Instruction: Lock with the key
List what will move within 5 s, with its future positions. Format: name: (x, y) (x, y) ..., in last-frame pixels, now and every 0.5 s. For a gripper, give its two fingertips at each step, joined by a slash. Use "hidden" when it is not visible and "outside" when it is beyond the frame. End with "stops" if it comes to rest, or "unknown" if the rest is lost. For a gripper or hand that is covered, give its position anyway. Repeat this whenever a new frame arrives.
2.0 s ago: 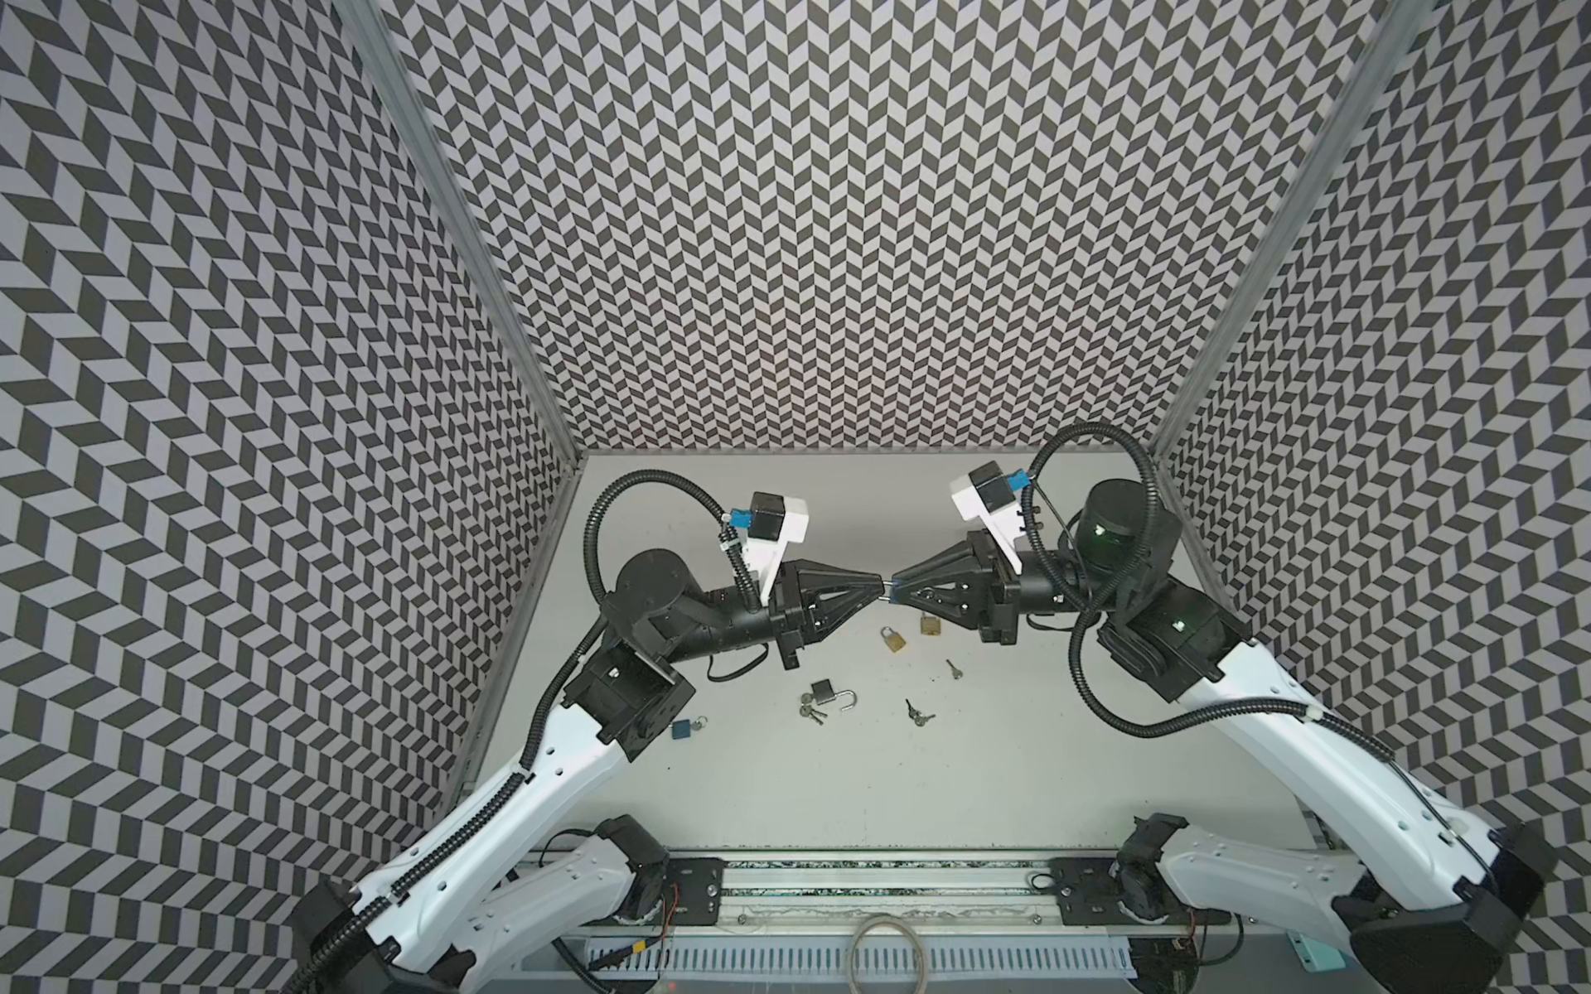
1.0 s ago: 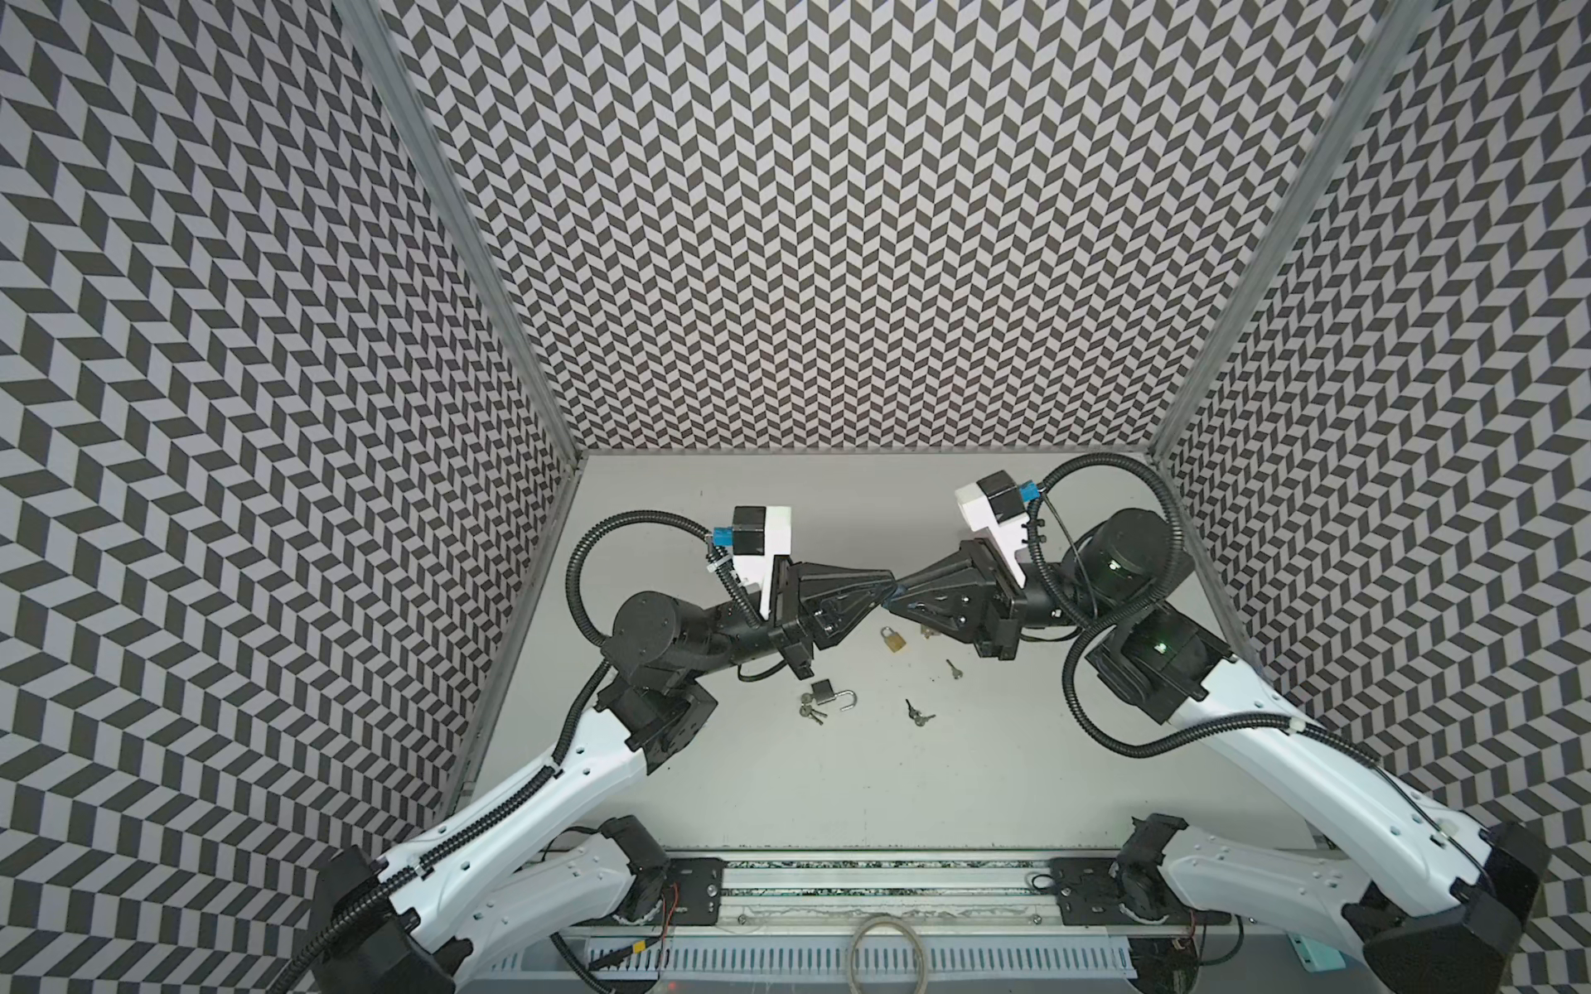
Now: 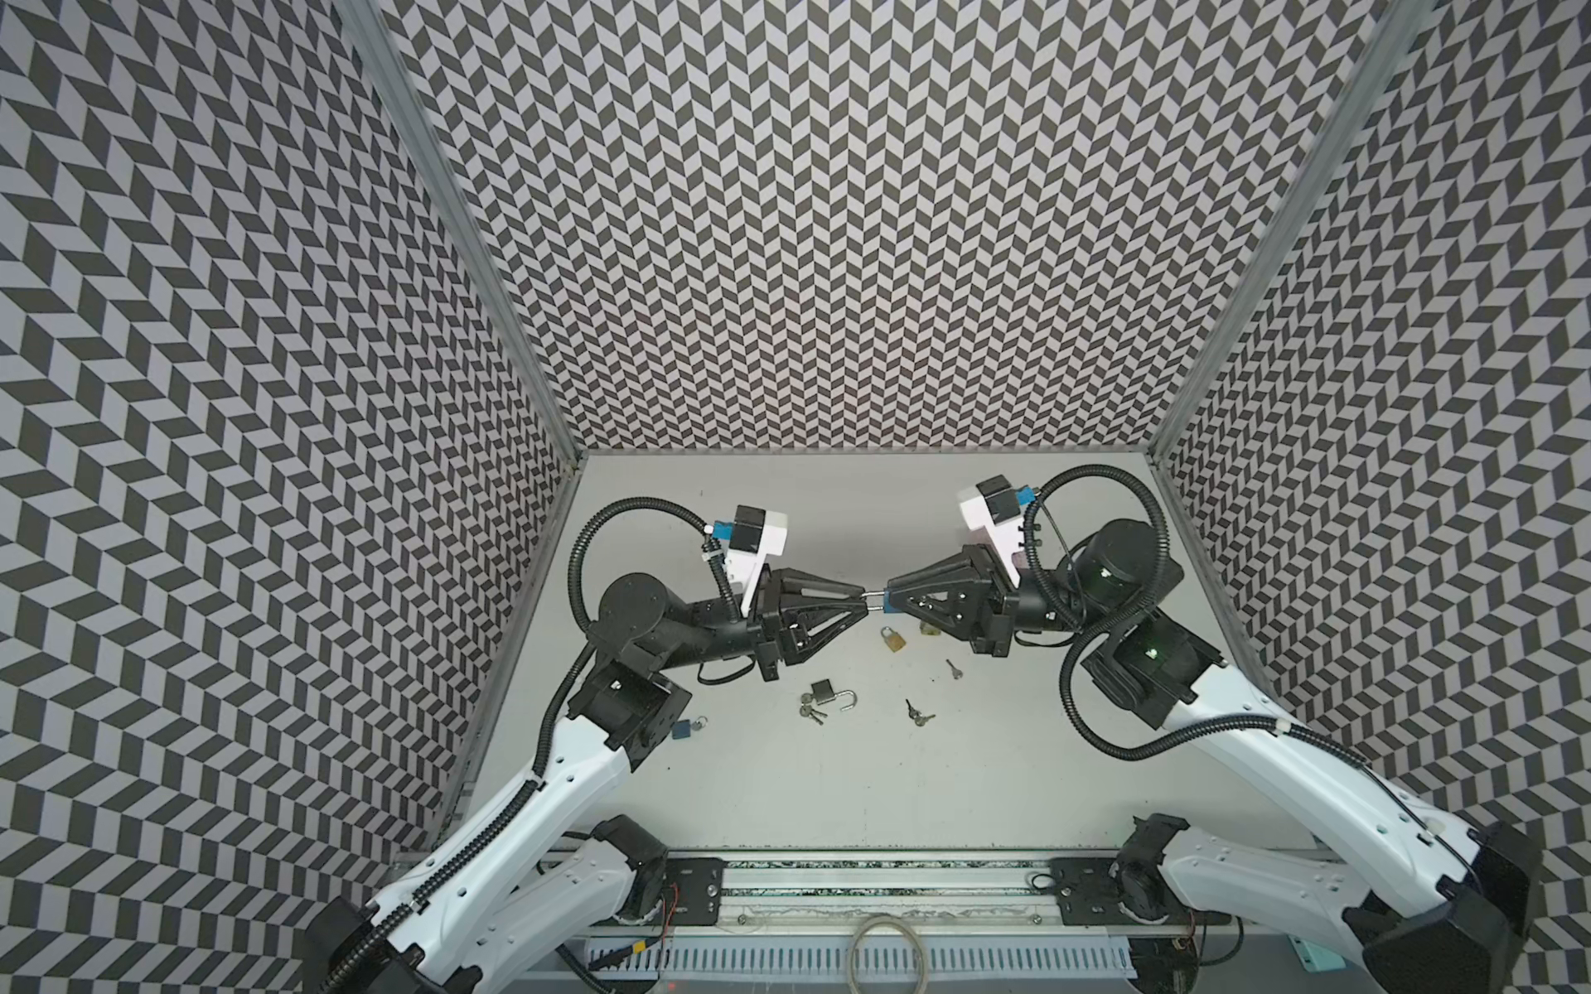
left gripper: (865, 589)/(868, 611) (864, 583)/(868, 613) (871, 594)/(874, 608) (875, 596)/(875, 606) (895, 574)/(897, 584) (887, 604)/(887, 614) (875, 593)/(878, 612) (871, 588)/(875, 611) (879, 591)/(881, 609) (887, 595)/(888, 607) (891, 589)/(892, 599)

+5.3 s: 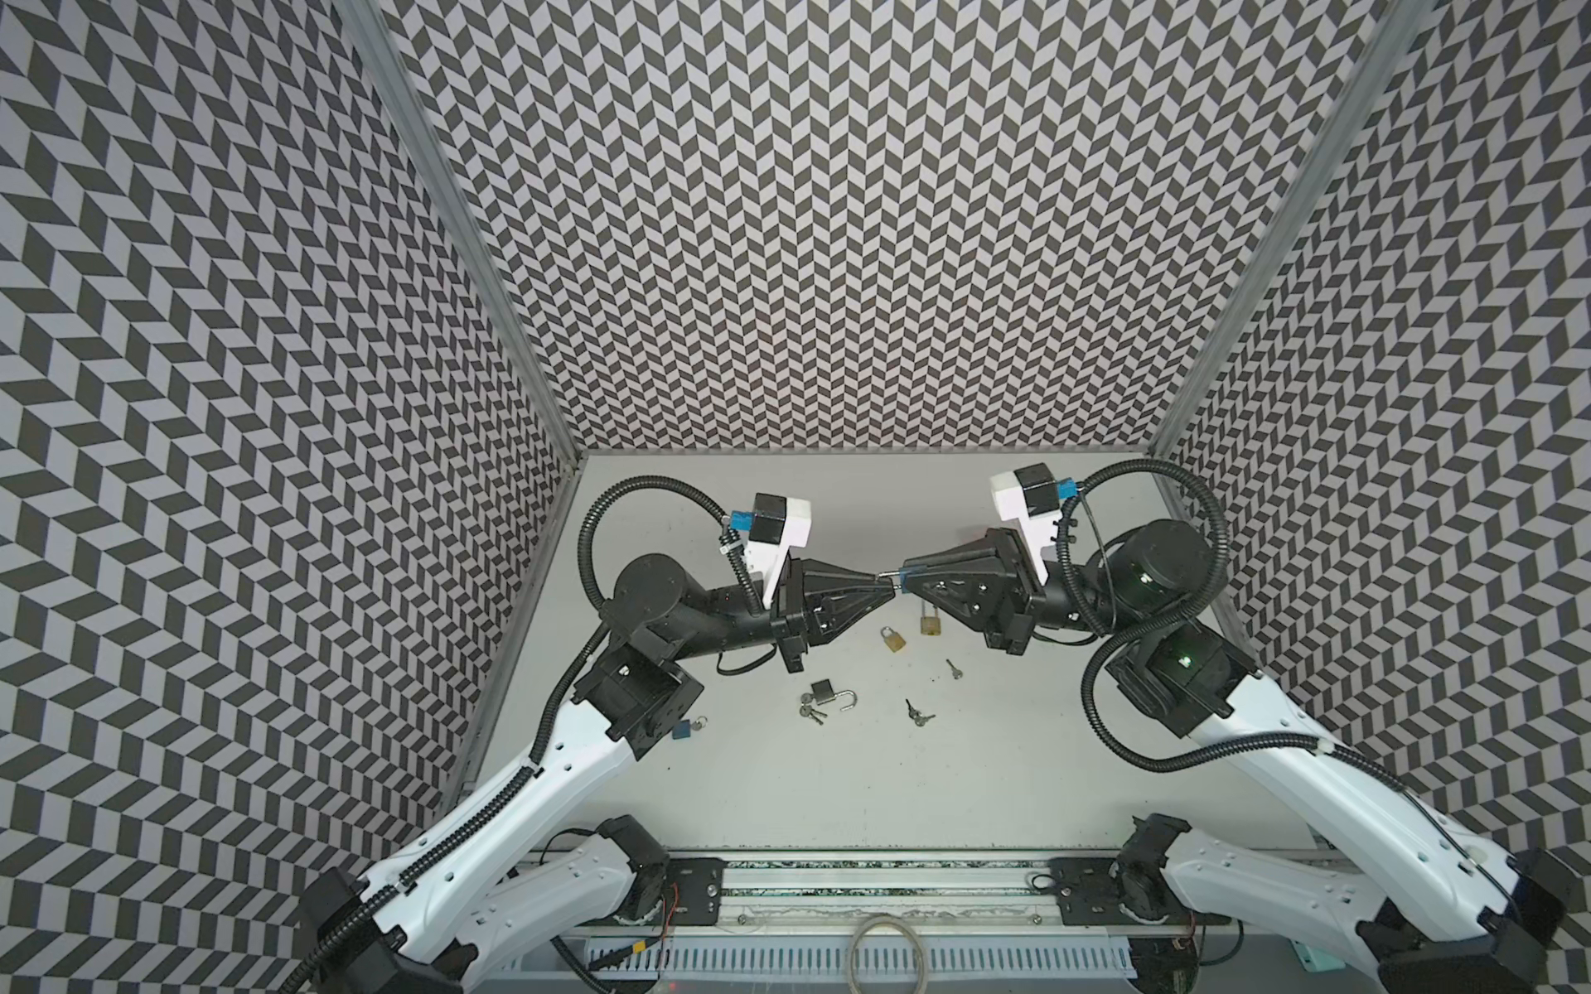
blue padlock with keys: (910, 577) (906, 597) (909, 598) (910, 595) (910, 595) (910, 597) (910, 599) (910, 599) (906, 601) (891, 613) (890, 608)
right gripper: (902, 564)/(902, 584) (900, 584)/(901, 601) (901, 585)/(902, 602) (902, 582)/(905, 607) (903, 578)/(907, 614) (905, 578)/(906, 609) (905, 582)/(905, 601) (908, 583)/(908, 601) (904, 586)/(903, 603) (883, 611)/(880, 625) (913, 595)/(912, 607)

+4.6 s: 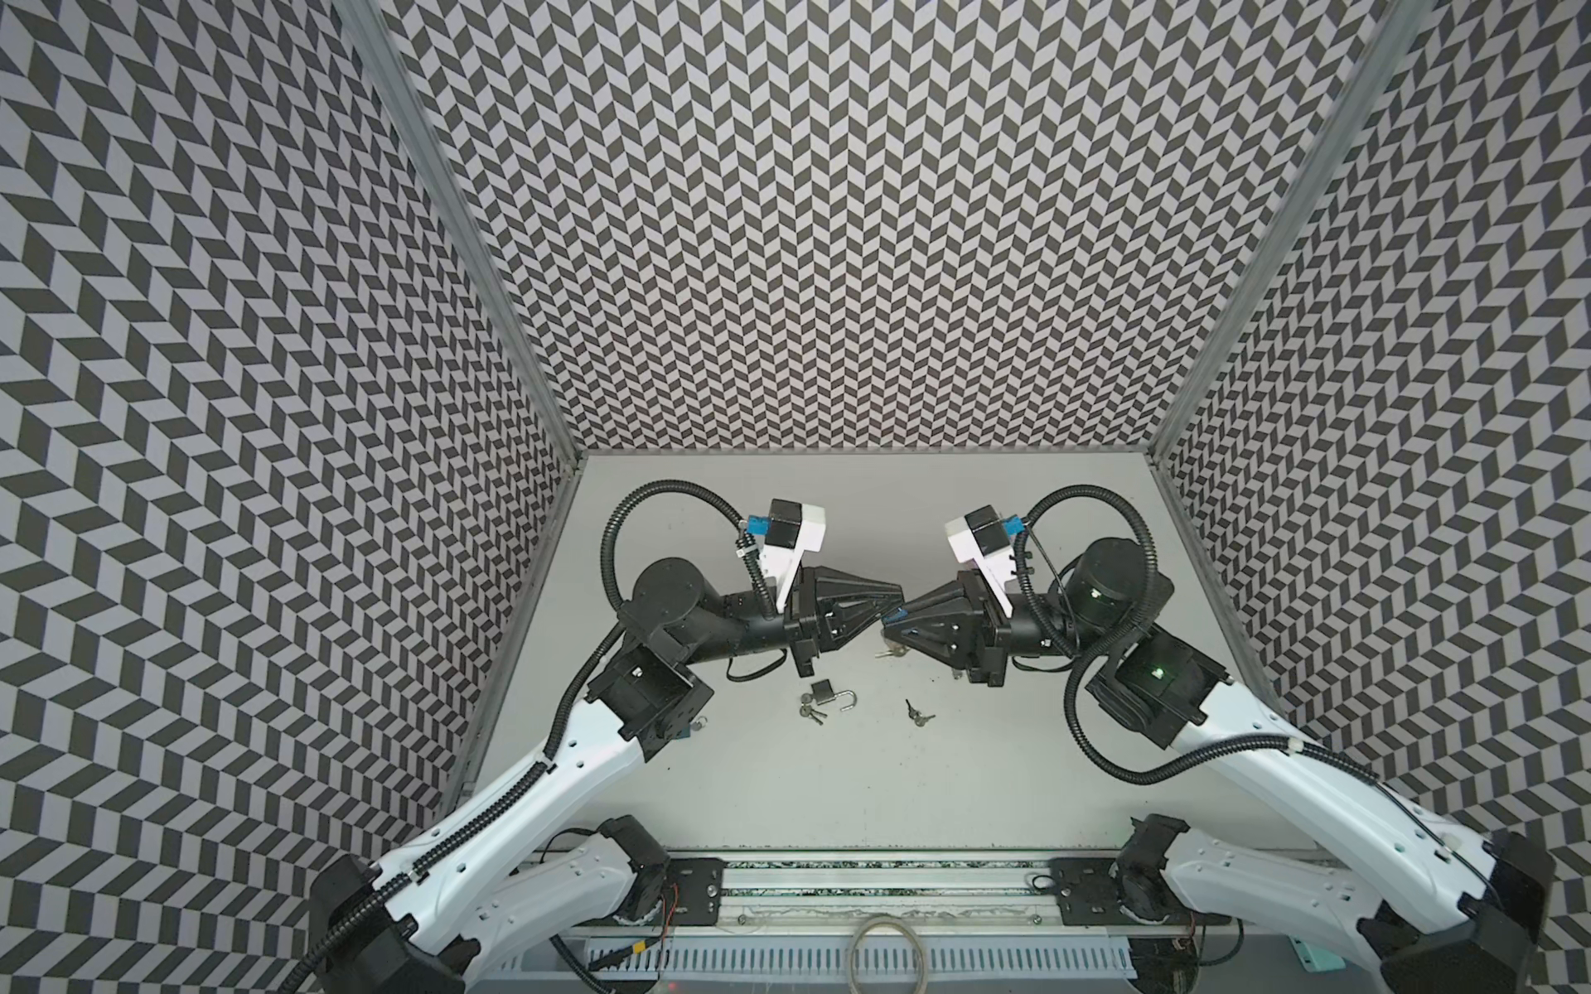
left gripper: (902, 589)/(905, 599) (868, 596)/(870, 606) (860, 586)/(860, 596) (871, 594)/(873, 604) (878, 598)/(880, 608) stops
right gripper: (885, 619)/(883, 631) (920, 589)/(920, 601) (930, 577)/(932, 599) (908, 580)/(912, 610) (892, 586)/(896, 615) (887, 596)/(887, 614) (890, 595)/(890, 613) (896, 594)/(895, 613) (900, 595)/(898, 615) (897, 589)/(898, 609) (896, 579)/(898, 599)

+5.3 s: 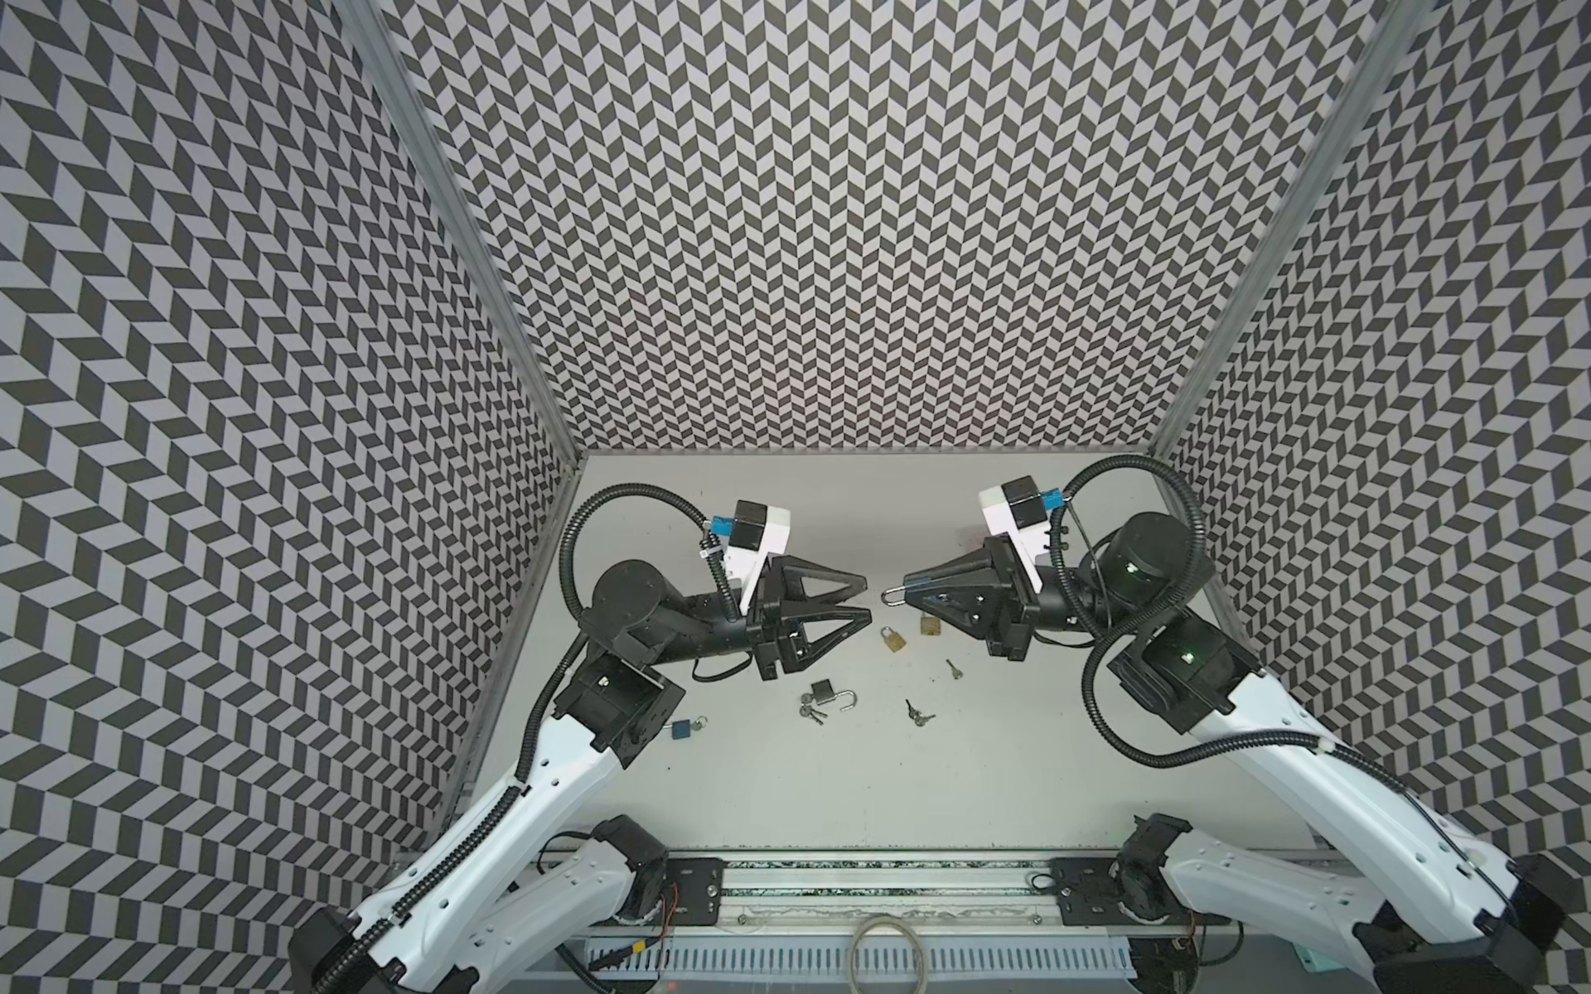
left gripper: (865, 581)/(870, 616) (886, 586)/(891, 620) (891, 588)/(895, 613) (892, 591)/(895, 603) (902, 599)/(905, 609) (884, 576)/(888, 607) (898, 585)/(900, 608) (901, 591)/(902, 605) (900, 594)/(901, 604) (895, 586)/(899, 605) (895, 576)/(899, 603)

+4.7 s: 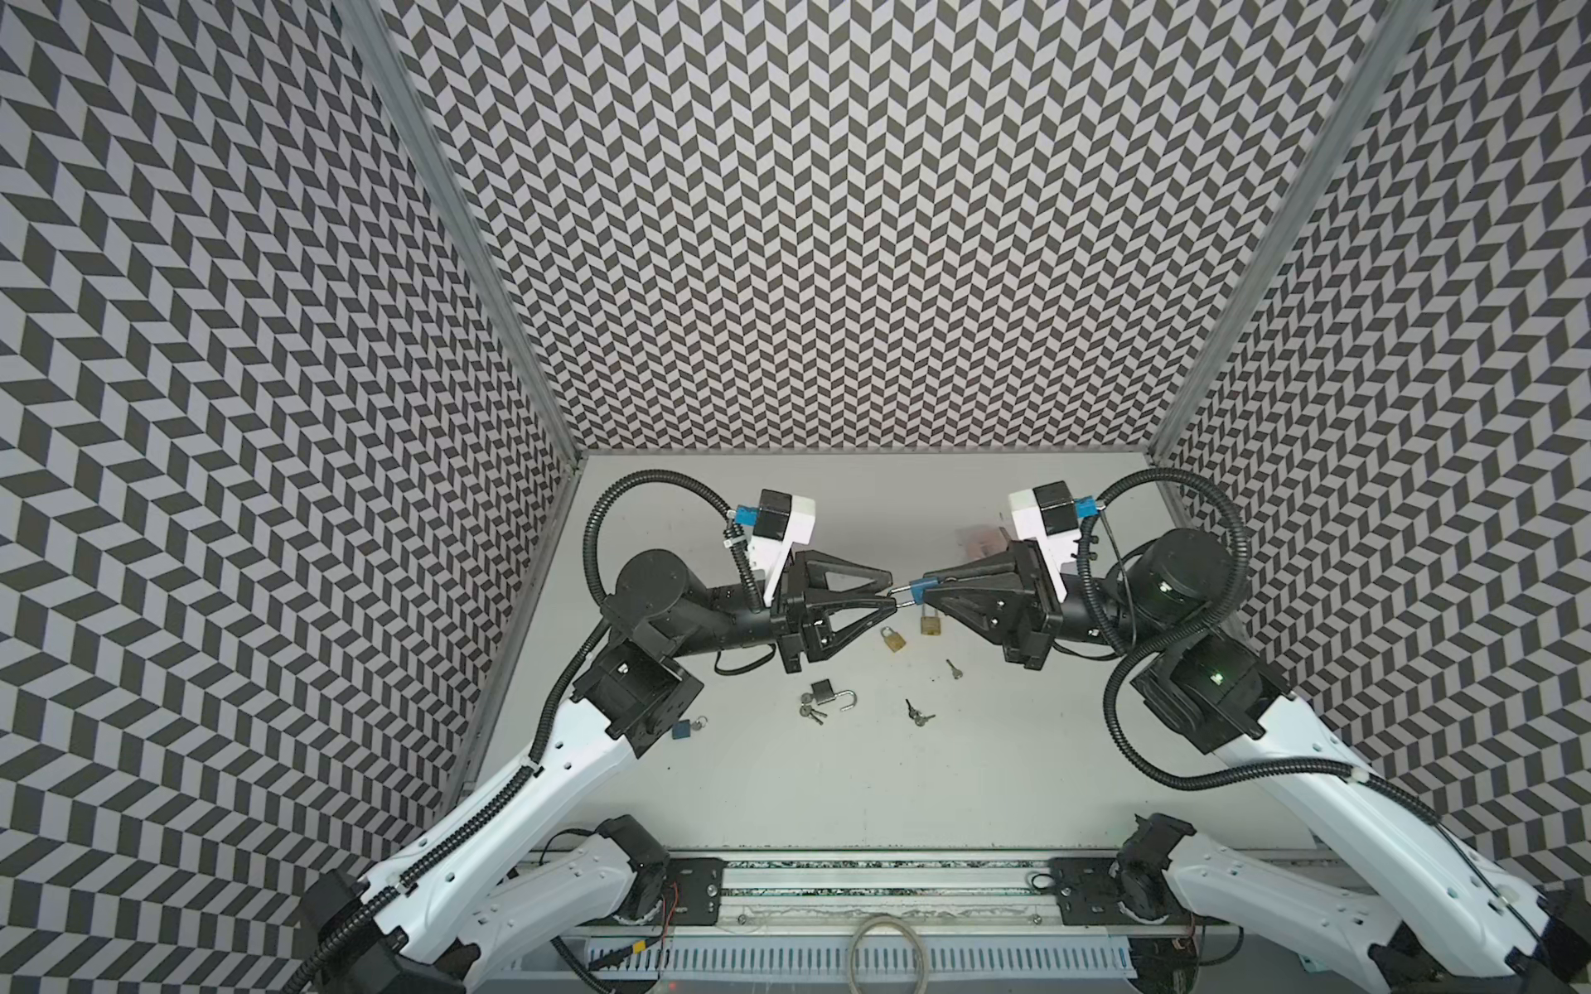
blue padlock with keys: (917, 591) (919, 589) (921, 586) (922, 583) (911, 590) (907, 605) (915, 636) (898, 699) (883, 758) stops
left gripper: (892, 574)/(897, 606) (897, 578)/(900, 600) (897, 582)/(900, 597) (897, 584)/(900, 595) (902, 590)/(911, 606) (893, 583)/(905, 608) (862, 556)/(873, 582) (846, 543)/(867, 571) (828, 535)/(860, 564) (795, 586)/(820, 604) (763, 637)/(781, 643)
right gripper: (925, 577)/(922, 596) (925, 577)/(925, 596) (926, 574)/(926, 593) (928, 571)/(927, 590) (916, 571)/(913, 591) (907, 577)/(904, 595) (927, 576)/(923, 591) (936, 565)/(930, 580) (942, 560)/(936, 575) (907, 650)/(913, 667) (872, 741)/(890, 758)

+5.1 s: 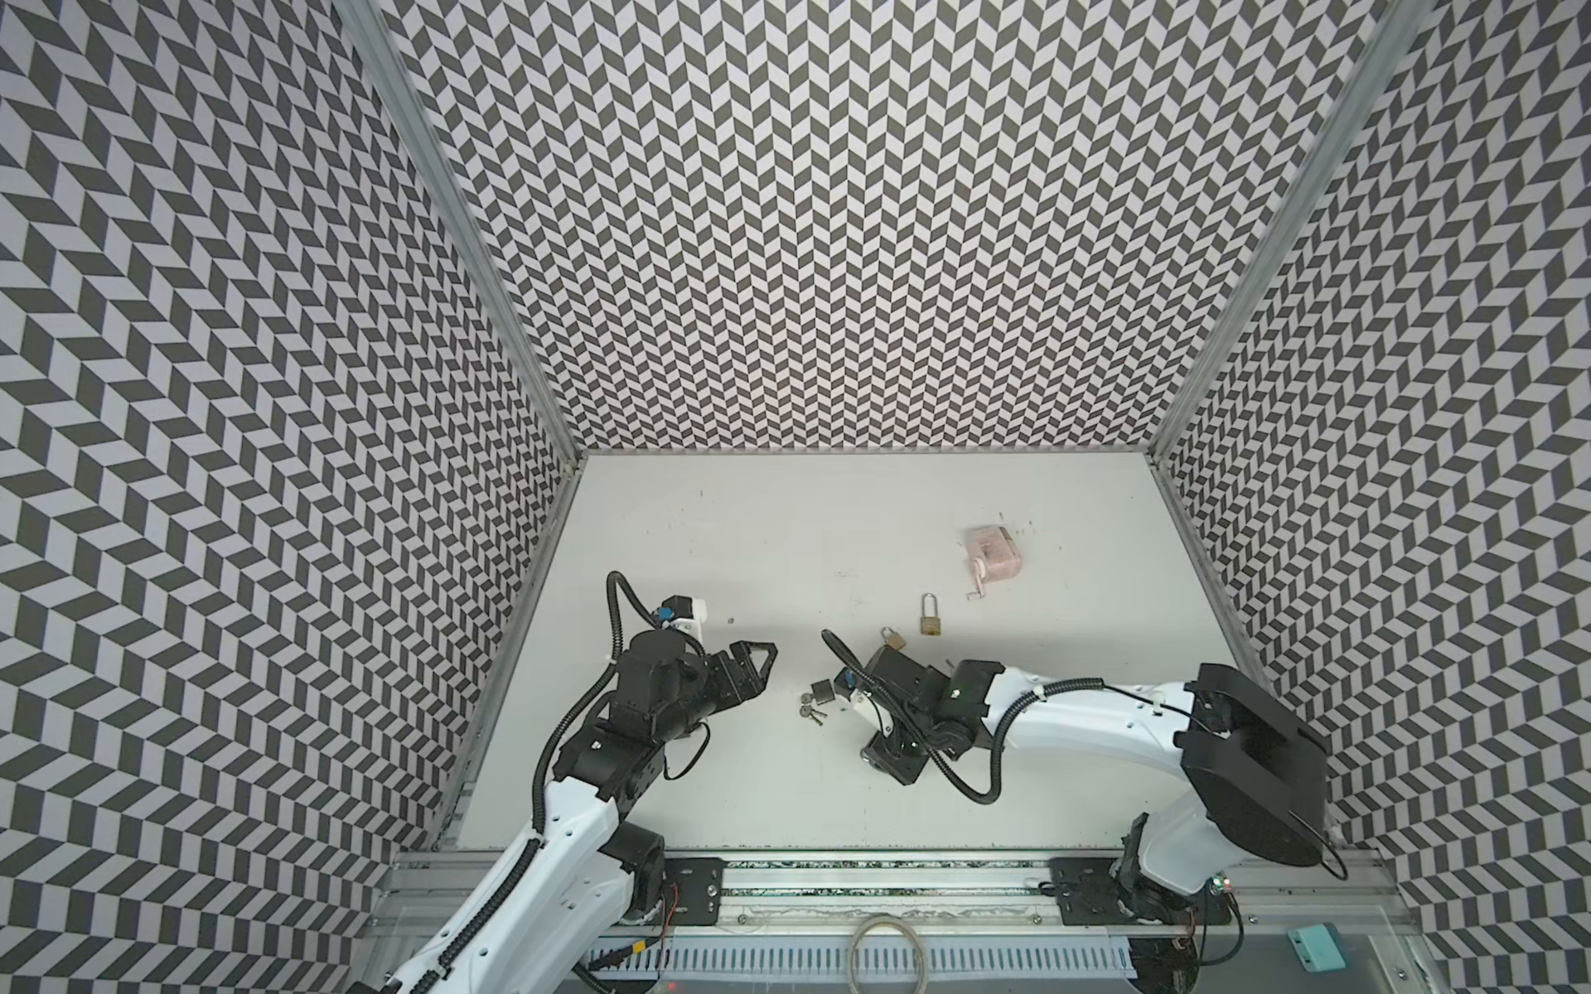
blue padlock with keys: (883, 758) hidden hidden hidden (868, 703) (868, 703) (863, 676) (854, 620) (857, 579) (876, 584) (875, 584)
left gripper: (758, 644)/(776, 649) (756, 645)/(773, 650) (754, 646)/(771, 651) (772, 648)/(785, 653) (829, 672)/(838, 681) (849, 679)/(855, 688) (845, 656)/(849, 663) (830, 604)/(833, 612) (825, 560)/(828, 571) (843, 562)/(845, 574) (843, 562)/(845, 574)
right gripper: (868, 753)/(887, 770) (868, 755)/(886, 771) (868, 757)/(885, 773) (873, 743)/(887, 758) (864, 711)/(873, 724) (860, 701)/(868, 713) (879, 660)/(864, 697) (906, 595)/(875, 664) (904, 556)/(885, 629) (874, 555)/(863, 606) (873, 559)/(863, 599)

